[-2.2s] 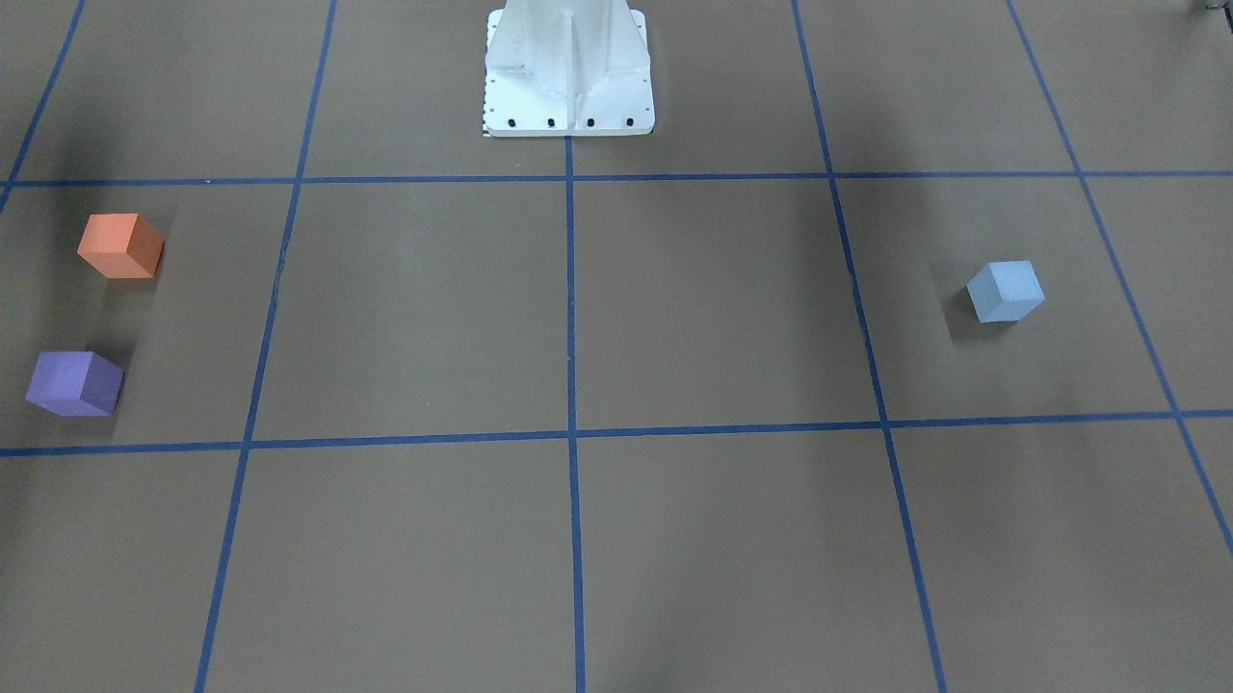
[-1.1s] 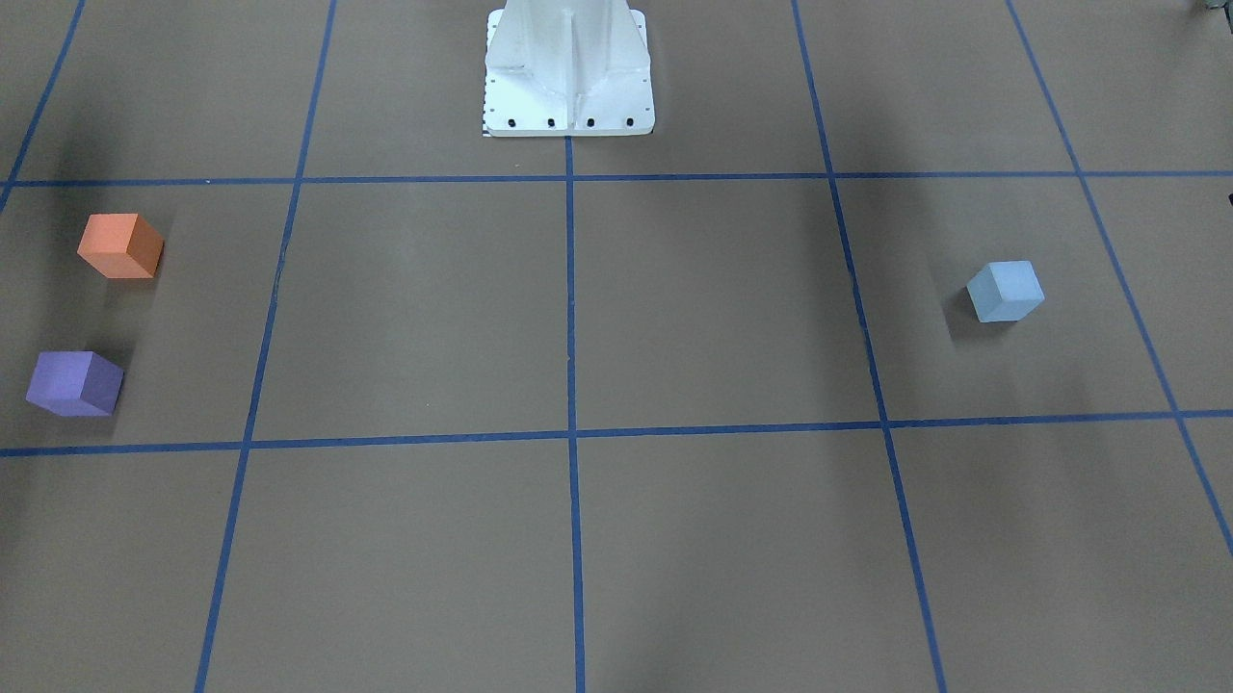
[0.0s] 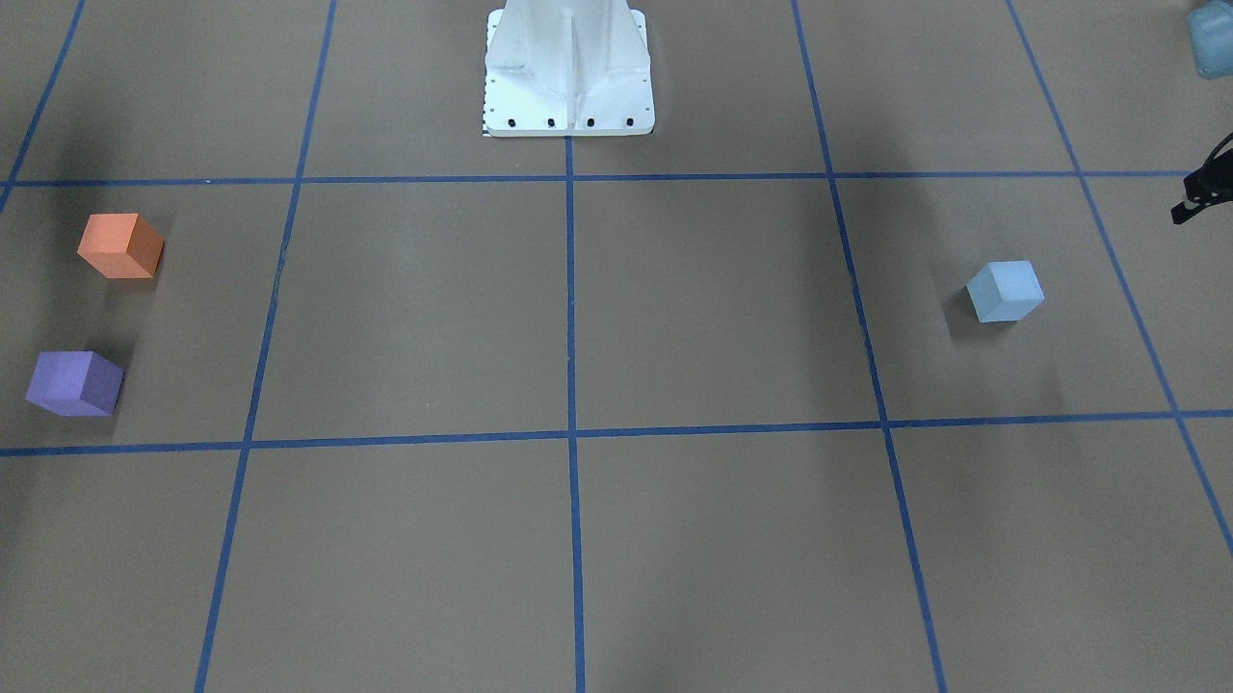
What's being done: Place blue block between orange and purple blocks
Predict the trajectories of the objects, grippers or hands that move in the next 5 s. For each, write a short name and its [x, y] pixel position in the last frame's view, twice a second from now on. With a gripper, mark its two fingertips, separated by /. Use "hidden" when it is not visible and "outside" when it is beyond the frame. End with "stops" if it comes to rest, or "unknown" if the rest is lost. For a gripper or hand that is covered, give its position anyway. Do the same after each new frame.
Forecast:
light blue block: [1006, 291] [1006, 291] [1006, 291] [1006, 291] [1006, 291] [976, 298] [918, 301] [760, 287] [603, 272] [521, 278] [500, 281]
robot's left gripper: outside/[1178, 218] [1126, 254]/[1063, 250] [1058, 264]/[997, 266] [1046, 277]/[986, 279] [1036, 282]/[979, 284] [1002, 290]/[966, 293] [947, 296]/[909, 296] [773, 269]/[737, 270] [624, 258]/[586, 259] [538, 268]/[500, 268] [502, 274]/[463, 275]

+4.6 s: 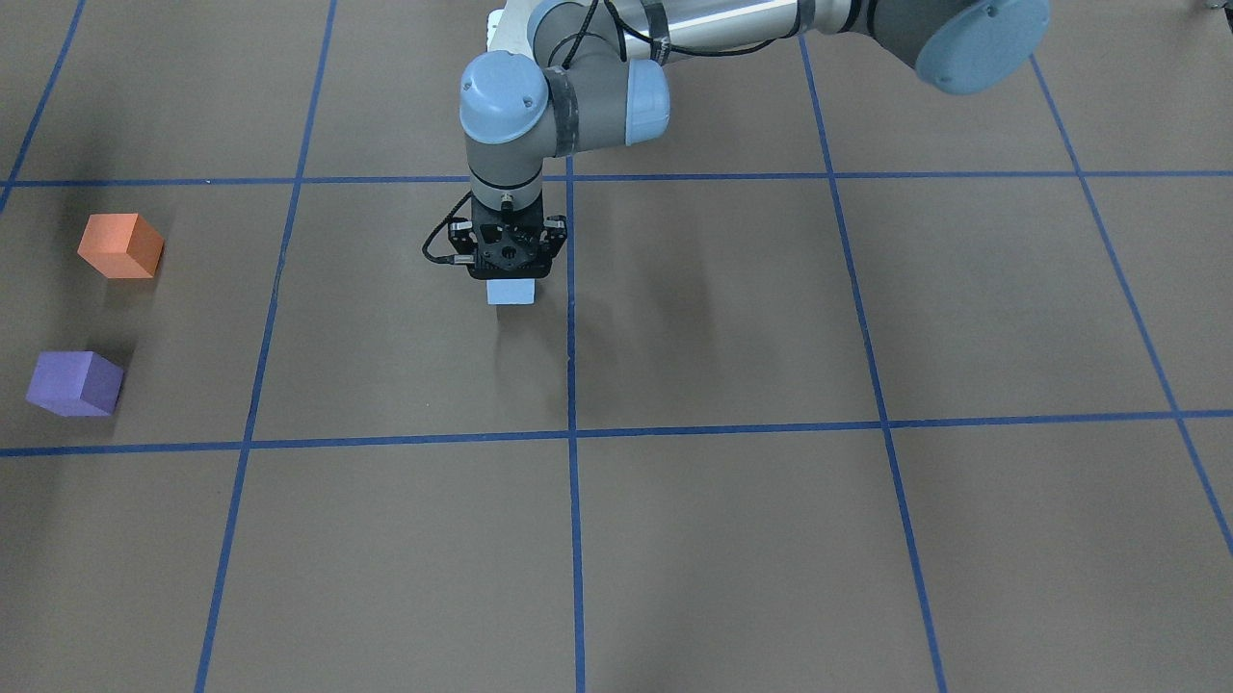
light blue block: [511, 279] [498, 281] [486, 284] [480, 285] [480, 285] [480, 285] [480, 285] [480, 285] [480, 285] [480, 285] [446, 284]
robot's left gripper: [531, 268]/[493, 269] [501, 275]/[462, 275] [510, 274]/[441, 275] [583, 267]/[510, 268] [732, 245]/[661, 240] [752, 238]/[681, 233] stops
robot's right gripper: outside outside [99, 263]/[27, 275] [248, 275]/[184, 280] [401, 269]/[340, 271] [473, 256]/[413, 258] [489, 254]/[428, 255] [499, 262]/[437, 265] [503, 270]/[441, 276] [508, 279]/[447, 287] [506, 285]/[454, 292]

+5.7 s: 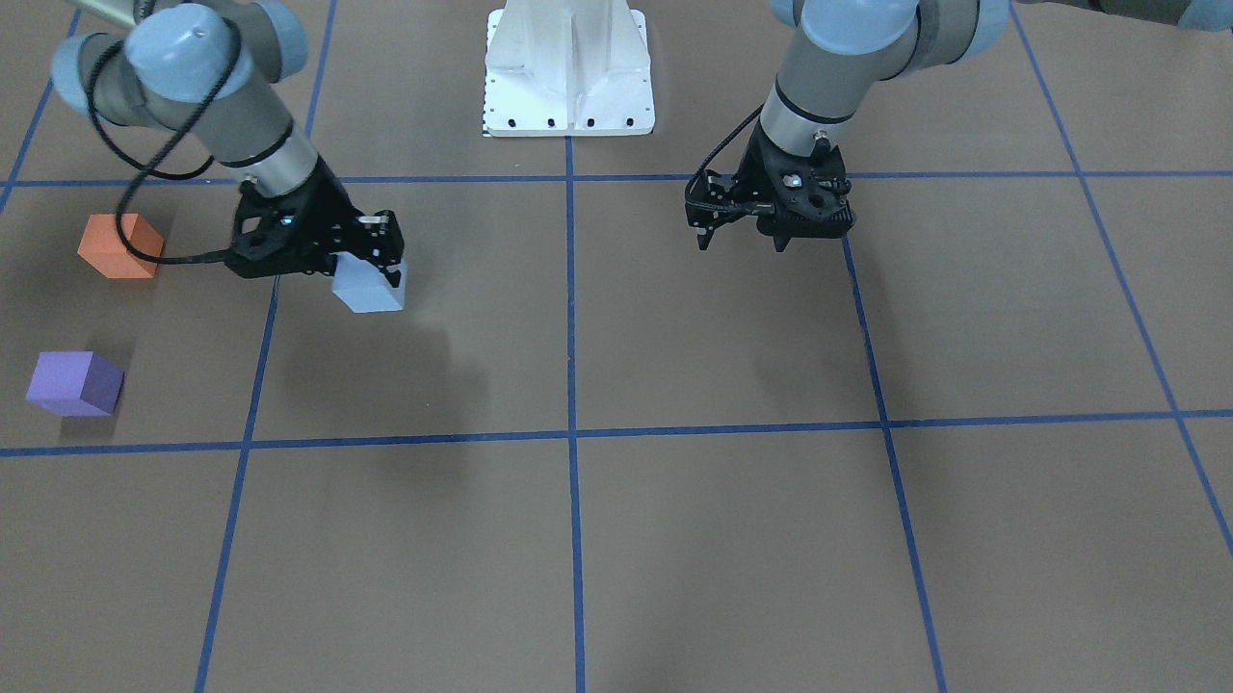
light blue block: [368, 281] [220, 272] [81, 265] [79, 281] [77, 297] [78, 309] [86, 311] [95, 313] [102, 312] stops
robot's left gripper: [776, 248]/[706, 245] [860, 267]/[788, 263] [962, 271]/[888, 263] [996, 262]/[922, 252] [995, 257]/[921, 247] [995, 256]/[921, 245] [994, 255]/[920, 245] [993, 254]/[919, 243] stops
robot's right gripper: [395, 282]/[355, 286] [204, 258]/[161, 261] [107, 264]/[65, 266] [96, 280]/[54, 280] [106, 304]/[64, 304] [104, 310]/[63, 309] [110, 318]/[68, 316] [121, 316]/[81, 315] [129, 314]/[88, 313] [143, 309]/[75, 308] [125, 282]/[57, 285]

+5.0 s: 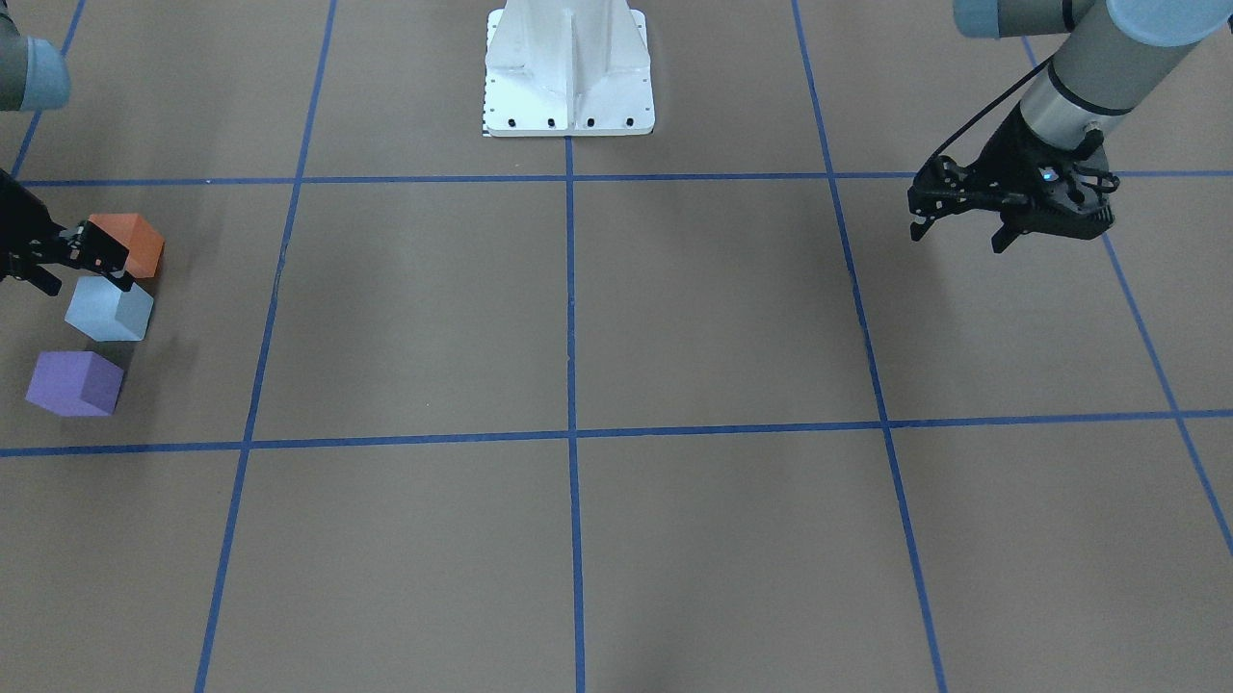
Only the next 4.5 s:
robot's left gripper: [991, 247]/[917, 235] [1036, 243]/[960, 233] [1189, 249]/[1109, 233] outside/[1217, 240] outside/[1230, 244] outside outside outside outside outside
robot's right gripper: [128, 283]/[60, 287] [13, 256]/outside outside outside outside outside outside outside outside outside

